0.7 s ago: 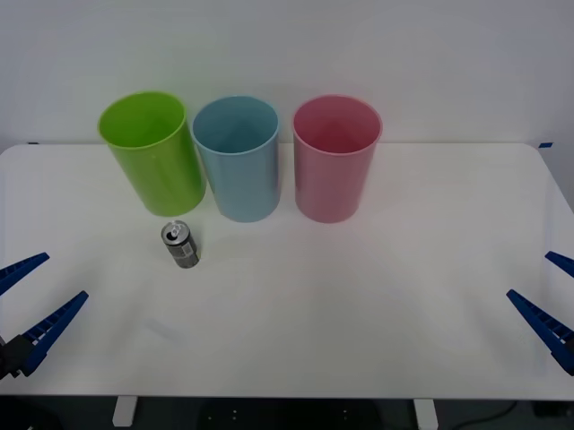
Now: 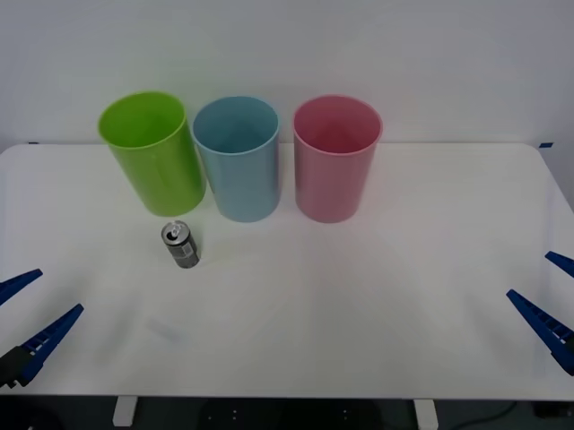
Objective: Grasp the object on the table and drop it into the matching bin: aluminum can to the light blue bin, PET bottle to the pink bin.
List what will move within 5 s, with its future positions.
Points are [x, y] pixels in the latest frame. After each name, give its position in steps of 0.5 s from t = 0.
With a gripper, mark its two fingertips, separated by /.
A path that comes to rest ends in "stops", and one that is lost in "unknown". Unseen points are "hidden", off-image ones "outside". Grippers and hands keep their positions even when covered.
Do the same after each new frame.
black aluminum can: [180, 245] [180, 245] [180, 245] [180, 245] [180, 245] [180, 245] [180, 245] [180, 245] [180, 245] [172, 246] [155, 228]
robot's left gripper: [75, 304]/[37, 273] [95, 306]/[53, 281] [120, 295]/[79, 274] [146, 282]/[107, 260] [173, 267]/[134, 248] [196, 256]/[157, 239] [204, 248]/[166, 232] [204, 247]/[172, 233] [190, 241]/[187, 239] [186, 241]/[184, 240] [170, 224]/[168, 223]

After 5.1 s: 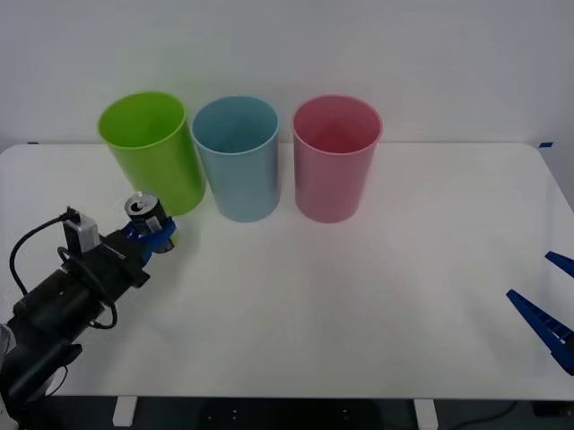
black aluminum can: [151, 222] [132, 174] [126, 128] [165, 89] [217, 75] [226, 73] hidden hidden hidden hidden hidden
robot's left gripper: [165, 214]/[163, 213] [145, 172]/[143, 171] [137, 114]/[135, 113] [180, 80]/[177, 79] [229, 70]/[227, 69] [239, 67]/[236, 66] [242, 69]/[218, 62] [251, 75]/[204, 62] [238, 80]/[195, 69] [189, 109]/[148, 92] [124, 160]/[81, 135]

